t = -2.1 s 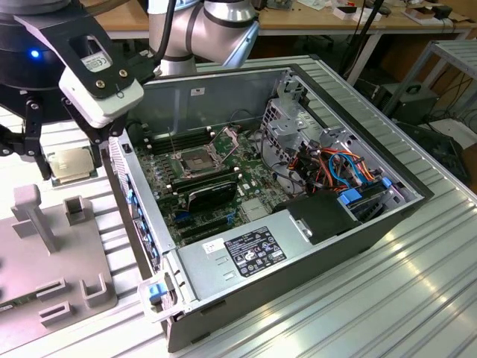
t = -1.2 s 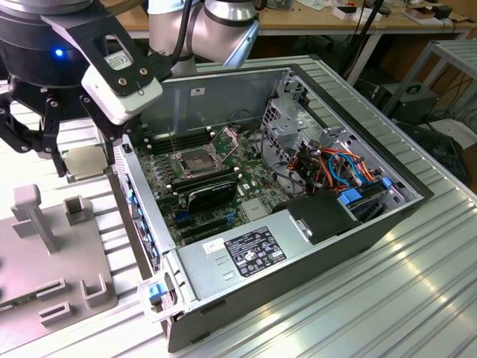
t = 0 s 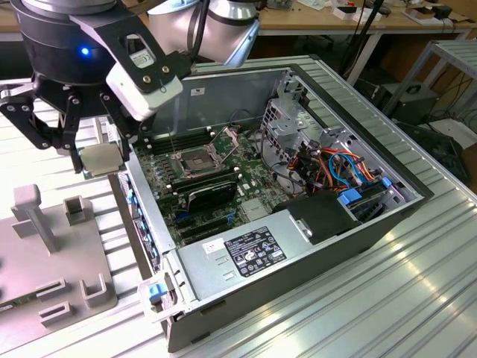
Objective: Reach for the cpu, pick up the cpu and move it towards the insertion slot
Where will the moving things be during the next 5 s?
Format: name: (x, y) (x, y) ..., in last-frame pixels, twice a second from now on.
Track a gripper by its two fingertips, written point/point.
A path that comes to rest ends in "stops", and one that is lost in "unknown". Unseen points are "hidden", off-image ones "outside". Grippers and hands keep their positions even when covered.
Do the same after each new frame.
square silver CPU chip: (101, 160) (103, 160) (104, 160) (105, 160) (108, 159) (115, 158) (121, 156) (128, 155) (132, 154) (140, 152) (148, 151)
gripper: (120, 156)/(79, 165) (122, 156)/(81, 164) (122, 156)/(82, 164) (123, 156)/(82, 164) (126, 155)/(86, 163) (131, 154)/(92, 162) (138, 153)/(100, 161) (145, 151)/(107, 159) (150, 150)/(112, 158) (155, 149)/(118, 157) (163, 148)/(127, 155)

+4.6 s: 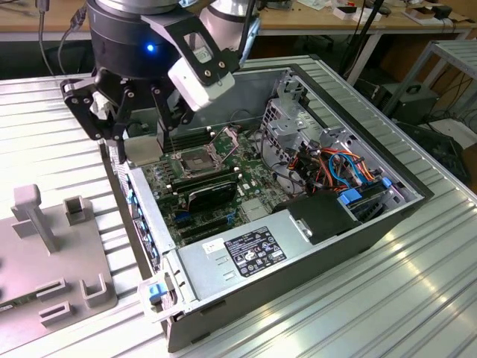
square silver CPU chip: (143, 151) (149, 150) (155, 149) (162, 147) (168, 145) (176, 142) (183, 139) (190, 136) (196, 133) (201, 131) (206, 129)
gripper: (158, 149)/(121, 156) (164, 147)/(128, 155) (170, 146)/(135, 153) (177, 145)/(143, 152) (185, 143)/(151, 150) (193, 139)/(161, 146) (197, 137)/(166, 143) (202, 134)/(171, 140) (208, 132)/(178, 138) (213, 130)/(184, 135) (217, 126)/(188, 132)

